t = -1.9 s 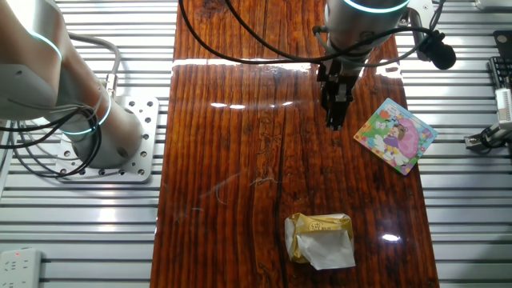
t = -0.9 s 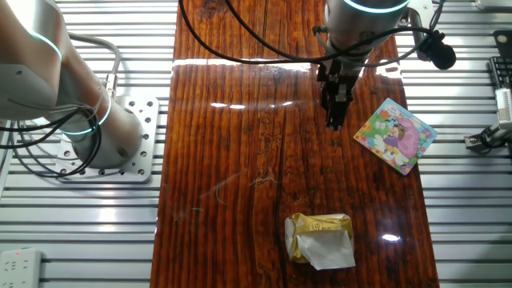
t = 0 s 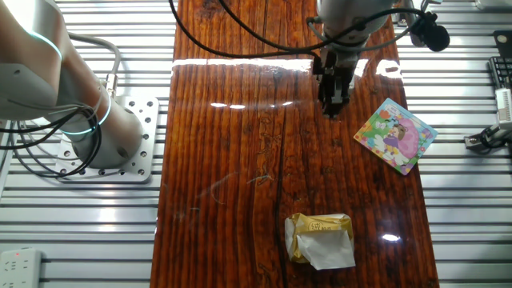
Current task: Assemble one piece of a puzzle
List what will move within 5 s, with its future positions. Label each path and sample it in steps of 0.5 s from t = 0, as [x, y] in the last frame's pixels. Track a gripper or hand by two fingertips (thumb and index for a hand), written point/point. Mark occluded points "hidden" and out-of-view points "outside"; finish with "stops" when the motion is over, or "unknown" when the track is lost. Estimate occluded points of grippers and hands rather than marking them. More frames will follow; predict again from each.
colorful cartoon puzzle board: [396, 136] [396, 136] [396, 136] [396, 136] [396, 136] [396, 136] [395, 136] [395, 136] [391, 138] [388, 139] [386, 140]
human hand: outside outside outside outside outside [449, 149]/[440, 157] [436, 143]/[425, 150] [426, 138]/[413, 145] outside outside outside
gripper: [325, 95]/[327, 116] [326, 104]/[326, 107] [327, 105]/[327, 105] [326, 104]/[326, 104] [325, 102]/[325, 102] stops

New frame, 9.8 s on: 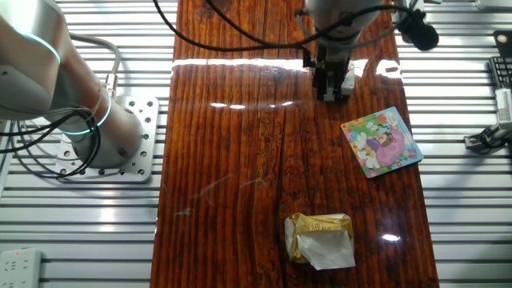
gripper: [324, 96]/[324, 96] [330, 86]/[330, 86] [339, 73]/[339, 73] [350, 63]/[350, 63] stops

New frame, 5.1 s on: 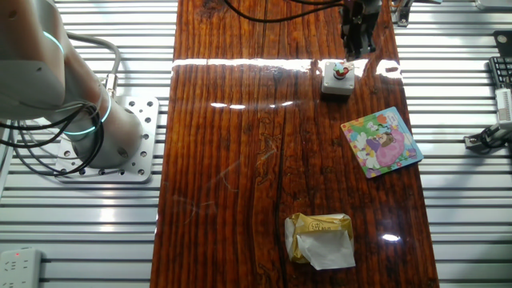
gripper: [350, 60]/[350, 60] [349, 60]/[349, 60] [349, 60]/[349, 60] [349, 56]/[349, 56] [348, 51]/[348, 51] [346, 51]/[346, 51] [341, 53]/[341, 53] [339, 58]/[339, 58] [340, 60]/[340, 60] [341, 62]/[341, 62] [344, 62]/[344, 62]

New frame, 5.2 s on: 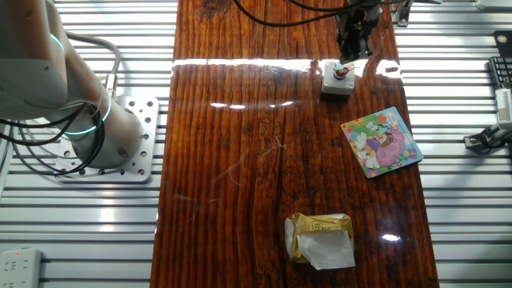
gripper: [344, 63]/[344, 63] [344, 64]/[344, 64] [345, 64]/[345, 64] [345, 64]/[345, 64] [344, 60]/[347, 67] [344, 57]/[350, 70] stops

